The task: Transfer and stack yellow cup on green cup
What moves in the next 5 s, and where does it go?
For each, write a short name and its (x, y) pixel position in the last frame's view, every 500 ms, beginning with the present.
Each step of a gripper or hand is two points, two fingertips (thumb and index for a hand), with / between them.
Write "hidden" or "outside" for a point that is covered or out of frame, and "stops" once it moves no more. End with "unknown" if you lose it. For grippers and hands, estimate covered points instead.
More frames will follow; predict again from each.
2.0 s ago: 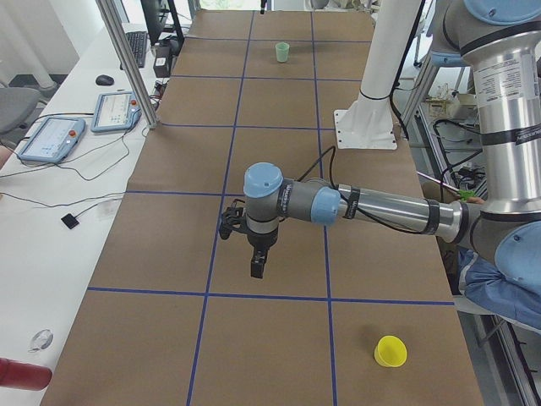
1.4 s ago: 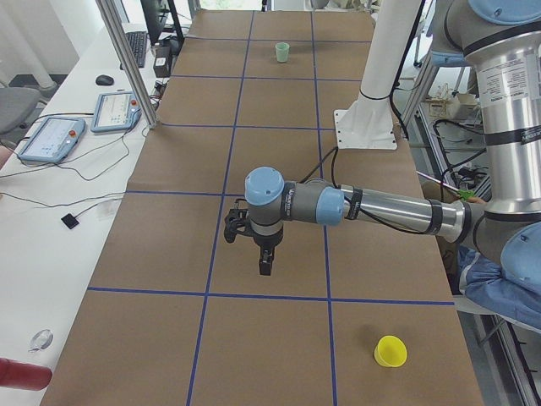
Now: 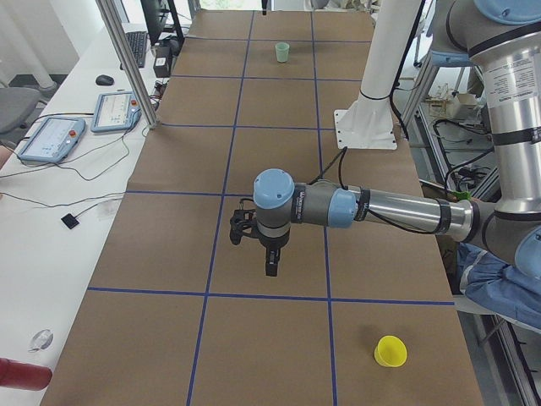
robot's left gripper: (273, 272)/(277, 243) (275, 271)/(277, 242) (279, 263)/(270, 236) (280, 250)/(260, 232) (298, 266)/(274, 255) (332, 289)/(304, 288) (358, 302)/(329, 307) (365, 316)/(337, 322) (376, 330)/(349, 339) (387, 335)/(361, 346) (394, 341)/(368, 352)

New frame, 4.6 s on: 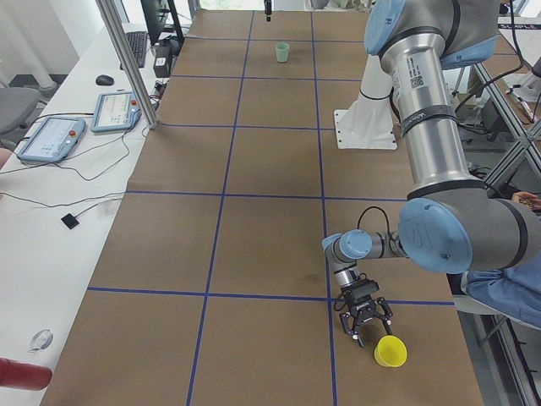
yellow cup: (391, 351) (390, 352) (390, 354) (396, 370) (401, 383) (395, 380) (389, 377) (382, 356) (358, 319) (309, 292) (260, 248)
human hand: (518, 202)/(513, 196) (513, 200)/(514, 193) (507, 197)/(514, 189) outside outside outside outside outside outside outside (507, 206)/(515, 203)
robot's left gripper: (389, 335)/(363, 347) (396, 344)/(370, 356) (399, 356)/(374, 367) (406, 371)/(387, 380) outside outside (404, 397)/(379, 401) (401, 365)/(377, 371) (386, 338)/(362, 342) (322, 308)/(300, 306) (260, 262)/(246, 255)

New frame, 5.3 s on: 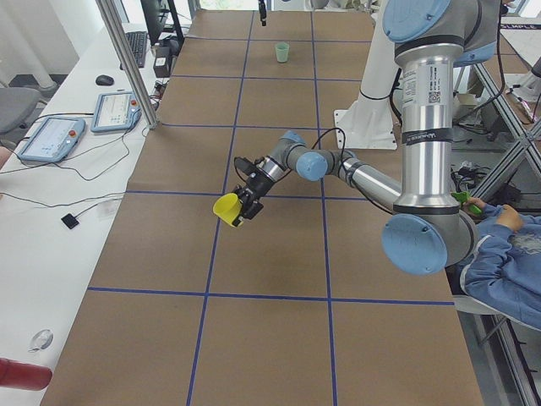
yellow cup: (228, 209) (231, 158) (237, 117) (248, 92) (253, 79) (252, 80) (255, 82) (259, 83) (264, 84) stops
human hand: (499, 211)/(506, 206) (488, 210)/(496, 203) (481, 209)/(486, 203) (479, 211)/(477, 204) (475, 211)/(471, 204) (471, 210)/(467, 201) (468, 209)/(466, 200) (469, 209)/(466, 200) (469, 208)/(466, 200) (470, 207)/(468, 199) (470, 206)/(472, 198)
robot's left gripper: (228, 216)/(222, 206) (210, 165)/(215, 156) (240, 124)/(248, 116) (252, 101)/(263, 95) (246, 87)/(258, 83) (246, 89)/(258, 85) (250, 95)/(263, 92) (255, 96)/(267, 92) (259, 92)/(272, 88) stops
robot's right gripper: (265, 27)/(263, 23) (265, 28)/(264, 23) (263, 28)/(262, 23) (262, 28)/(260, 25) (261, 34)/(258, 33) (261, 46)/(259, 46) (263, 59)/(263, 58) (263, 68)/(263, 66) (259, 72)/(260, 70) (258, 75)/(257, 73) (262, 76)/(260, 74)

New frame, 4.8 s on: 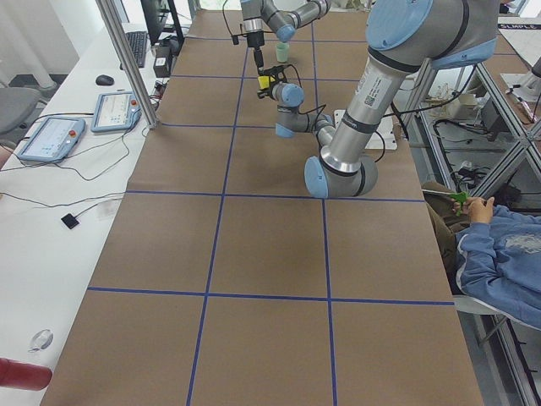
yellow cup: (265, 83) (266, 80) (266, 79) (266, 77) (266, 76) (264, 70) (266, 58) (271, 42) (275, 37) (279, 37) (282, 38)
human hand: (470, 206)/(469, 199) (471, 205)/(475, 197) (471, 205)/(478, 196) (472, 205)/(480, 196) (473, 204)/(484, 194) (472, 204)/(483, 194) (472, 204)/(481, 195) (472, 205)/(480, 196) (474, 205)/(484, 196) (477, 205)/(491, 195) (480, 204)/(498, 193)
robot's left gripper: (261, 91)/(274, 87) (262, 90)/(274, 86) (263, 87)/(275, 83) (263, 85)/(275, 81) (262, 86)/(275, 81) (260, 84)/(277, 78) (262, 83)/(278, 77) (258, 84)/(275, 78) (252, 84)/(268, 77) stops
robot's right gripper: (260, 76)/(259, 74) (263, 76)/(260, 74) (264, 78)/(262, 77) (264, 77)/(264, 77) (265, 77)/(265, 76) (265, 72)/(265, 72) (258, 54)/(258, 53) (268, 39)/(268, 39) (281, 32)/(281, 32) (283, 33)/(283, 32) (284, 35)/(285, 35)

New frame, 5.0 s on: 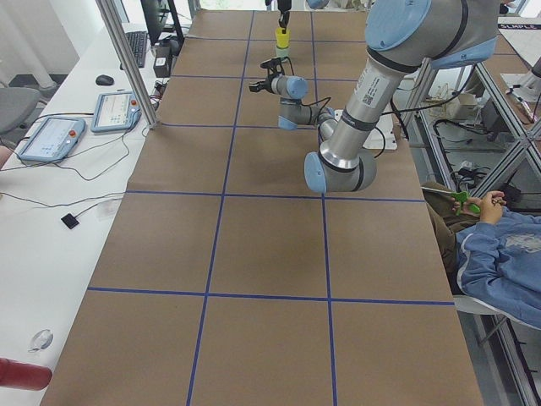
human hand: (480, 204)/(499, 193) (480, 204)/(499, 193) (481, 204)/(499, 193) (482, 205)/(502, 195) (486, 205)/(513, 198) (486, 204)/(511, 196) (486, 204)/(507, 195) (484, 203)/(501, 195) (483, 202)/(496, 195) (473, 202)/(484, 195) (463, 201)/(472, 194)
robot's left gripper: (251, 85)/(267, 79) (252, 85)/(268, 79) (252, 85)/(268, 79) (246, 85)/(262, 79) (213, 135)/(228, 128) (183, 197)/(197, 182) (173, 254)/(187, 233) (213, 284)/(220, 256) (255, 284)/(260, 255) stops
robot's right gripper: (284, 36)/(285, 35) (284, 37)/(284, 37) (283, 39)/(285, 37) (281, 38)/(286, 32) (276, 34)/(281, 28) (270, 35)/(274, 28) (268, 33)/(272, 26) (269, 30)/(271, 24) (268, 26)/(271, 20) (269, 24)/(272, 18) (269, 20)/(272, 15)

